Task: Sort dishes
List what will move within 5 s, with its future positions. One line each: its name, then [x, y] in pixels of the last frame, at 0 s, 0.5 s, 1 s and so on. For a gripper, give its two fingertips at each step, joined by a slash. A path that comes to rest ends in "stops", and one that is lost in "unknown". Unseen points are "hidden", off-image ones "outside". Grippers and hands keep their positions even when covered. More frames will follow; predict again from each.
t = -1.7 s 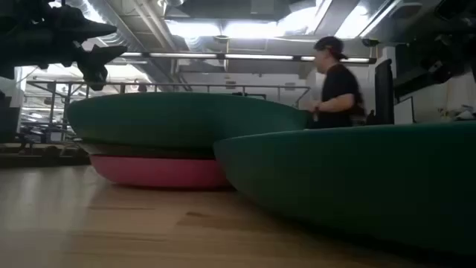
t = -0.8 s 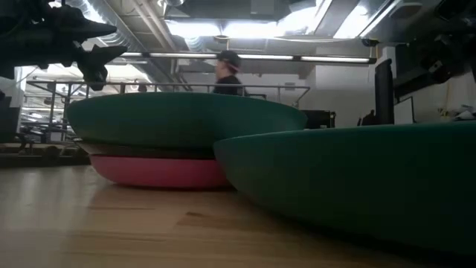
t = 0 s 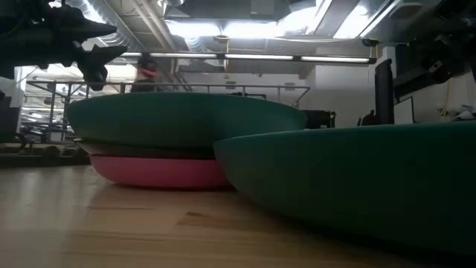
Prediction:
left gripper: [118, 29]/[128, 48] [118, 29]/[128, 48] [118, 29]/[128, 48] [118, 29]/[128, 48] [118, 29]/[128, 48] [117, 30]/[128, 49] [118, 29]/[128, 48] [129, 26]/[136, 41] [146, 23]/[147, 30] [164, 19]/[159, 19] outside
right gripper: [393, 38]/[396, 54] [393, 38]/[396, 54] [393, 38]/[396, 54] [393, 38]/[396, 54] [393, 38]/[396, 54] [393, 38]/[396, 54] [393, 38]/[396, 54] [394, 35]/[399, 51] [397, 31]/[402, 47] [400, 26]/[406, 43] [402, 25]/[408, 42]

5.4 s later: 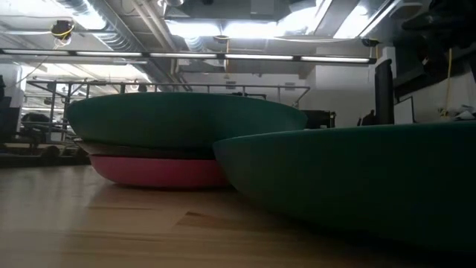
left gripper: outside [186, 28]/[191, 23] [185, 40]/[193, 36] [184, 60]/[196, 58] [183, 81]/[199, 80] [196, 94]/[210, 93] [200, 103]/[210, 100] [135, 110]/[146, 108] [118, 130]/[130, 125] [125, 132]/[126, 131] [134, 133]/[125, 135]
right gripper: [402, 25]/[408, 42] [402, 25]/[408, 42] [402, 26]/[407, 43] [402, 28]/[406, 45] [402, 30]/[404, 48] [386, 52]/[388, 69] [364, 88]/[366, 104] [357, 128]/[364, 138] stops

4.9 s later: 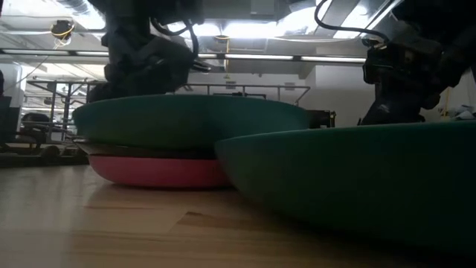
green shallow bowl: [192, 124] [206, 124] [208, 123] [206, 122] [208, 122] [222, 130] [235, 132] [234, 132] [235, 126] [200, 153] [202, 151]
green shallow bowl: [380, 183] [392, 182] [397, 181] [399, 180] [404, 174] [418, 150] [422, 146] [425, 162] [433, 177] [455, 182] [455, 182]
blue patterned plate: hidden hidden hidden hidden hidden hidden hidden [231, 117] [233, 112] [208, 138] [209, 135]
left gripper: [131, 134]/[122, 136] [149, 128]/[138, 133] [152, 125]/[141, 130] [151, 121]/[140, 127] [153, 118]/[142, 125] [165, 119]/[150, 126] [176, 122]/[158, 128] [196, 116]/[172, 124] [198, 112]/[174, 119] [181, 115]/[161, 122] [183, 107]/[163, 116]
right gripper: [358, 132]/[367, 141] [356, 121]/[361, 136] [341, 118]/[346, 135] [324, 117]/[329, 135] [311, 117]/[318, 135] [317, 123]/[325, 138] [318, 123]/[326, 138] [306, 121]/[312, 137] [304, 115]/[310, 132] [301, 129]/[306, 144] [301, 121]/[305, 136]

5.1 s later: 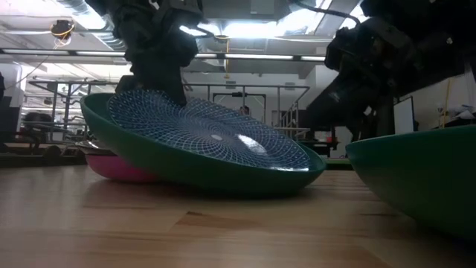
green shallow bowl: [202, 151] [200, 152] [213, 155] stops
blue patterned plate: [210, 134] [207, 129] [220, 111] [237, 86] [254, 60] [261, 43] [255, 38] [225, 55] [201, 66] [186, 70] [170, 75]
left gripper: [184, 106]/[163, 115] [184, 98]/[162, 106] [196, 80]/[173, 88] [210, 56]/[188, 66] [225, 31]/[204, 43] [236, 13]/[219, 23] [235, 7]/[227, 13] [207, 22]/[209, 25] [186, 32]/[193, 34] [173, 37]/[180, 38] [161, 42]/[167, 42]
right gripper: [301, 119]/[305, 134] [304, 105]/[306, 124] [296, 81]/[296, 97] [305, 52]/[307, 66] [319, 22]/[324, 36] [329, 9]/[334, 23] [336, 9]/[337, 22] [334, 24]/[337, 35] [333, 35]/[338, 45] [333, 38]/[338, 47] [333, 41]/[338, 49]

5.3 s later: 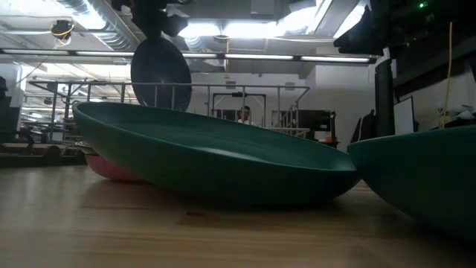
blue patterned plate: [161, 77] [160, 89] [162, 82] [154, 71] [154, 70] [153, 73] [149, 77] [146, 89] [149, 99] [150, 102] [151, 103]
left gripper: [153, 45]/[159, 44] [156, 58]/[161, 56] [159, 50]/[163, 49] [150, 36]/[155, 34] [148, 35]/[154, 33] [146, 38]/[152, 36] [144, 43]/[150, 41] [145, 55]/[151, 53] [150, 67]/[156, 65] [150, 71]/[159, 71] [148, 73]/[161, 74]

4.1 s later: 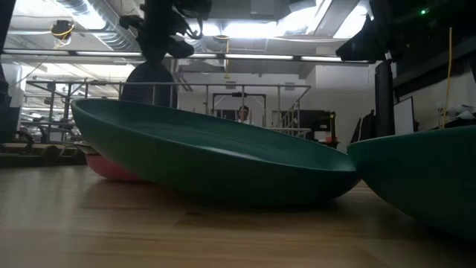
green shallow bowl: [214, 154] [214, 154] [214, 154] [214, 154] [214, 154] [214, 154] [214, 154] [214, 154] [206, 155] [197, 156] [190, 157]
left gripper: [152, 69]/[158, 68] [149, 71]/[160, 71] [147, 73]/[161, 75] [159, 60]/[173, 62] [171, 48]/[184, 48] [204, 22]/[218, 25] outside [233, 10]/[240, 10] [228, 23]/[239, 16] [224, 35]/[239, 21] [220, 45]/[238, 26]
right gripper: [335, 52]/[341, 59] [335, 52]/[341, 59] [335, 52]/[341, 59] [337, 55]/[341, 61] [338, 57]/[342, 63] [340, 56]/[340, 67] [353, 80]/[355, 93] [349, 119]/[352, 134] [334, 125]/[342, 139] [319, 132]/[333, 144] [306, 137]/[325, 148]

